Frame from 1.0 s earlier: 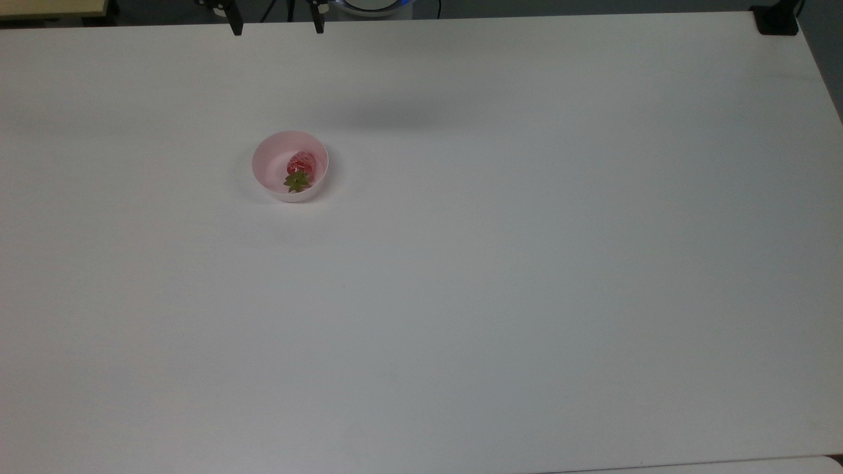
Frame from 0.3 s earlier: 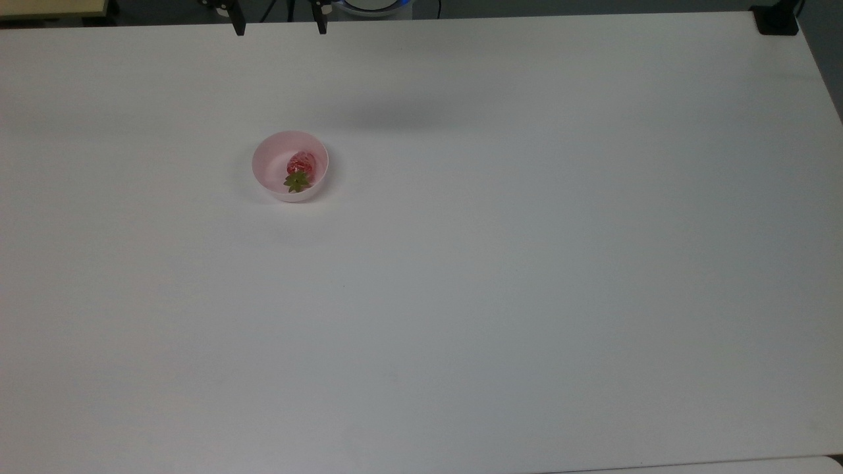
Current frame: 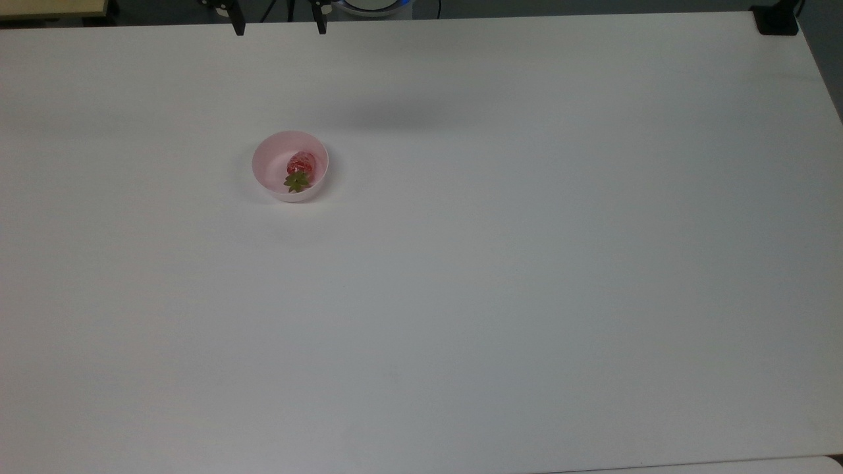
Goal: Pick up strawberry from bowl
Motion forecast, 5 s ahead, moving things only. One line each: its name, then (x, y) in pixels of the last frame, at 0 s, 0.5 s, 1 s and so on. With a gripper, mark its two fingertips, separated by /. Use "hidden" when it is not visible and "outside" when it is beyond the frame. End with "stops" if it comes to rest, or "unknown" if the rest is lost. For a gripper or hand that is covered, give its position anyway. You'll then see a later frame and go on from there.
red strawberry with green leaves: (300, 171) (300, 171) (300, 171) (300, 171) (300, 171) (301, 171) (302, 172) (299, 171) (292, 164) (285, 152) (225, 113)
gripper: (246, 34)/(317, 32) (211, 42)/(281, 50) (218, 117)/(275, 130) (235, 150)/(285, 159) (266, 171)/(311, 176) (284, 185)/(329, 189) (287, 196)/(329, 200) (293, 198)/(324, 200) (301, 199)/(323, 201) (291, 183)/(314, 185) (240, 138)/(263, 138)

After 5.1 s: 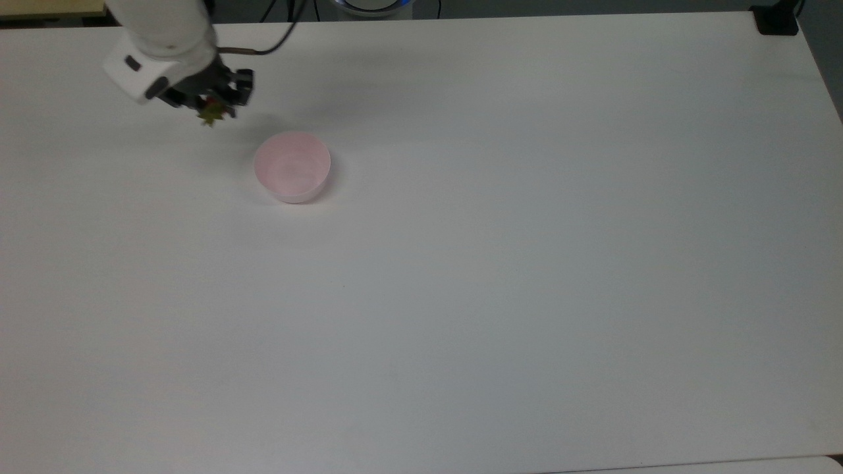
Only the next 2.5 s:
red strawberry with green leaves: (215, 107) (164, 105) (173, 127) stops
gripper: (224, 133)/(248, 133) (180, 135)/(202, 135) (180, 145)/(215, 145) (171, 102)/(228, 102) (236, 58)/(297, 72) (232, 33)/(301, 44)

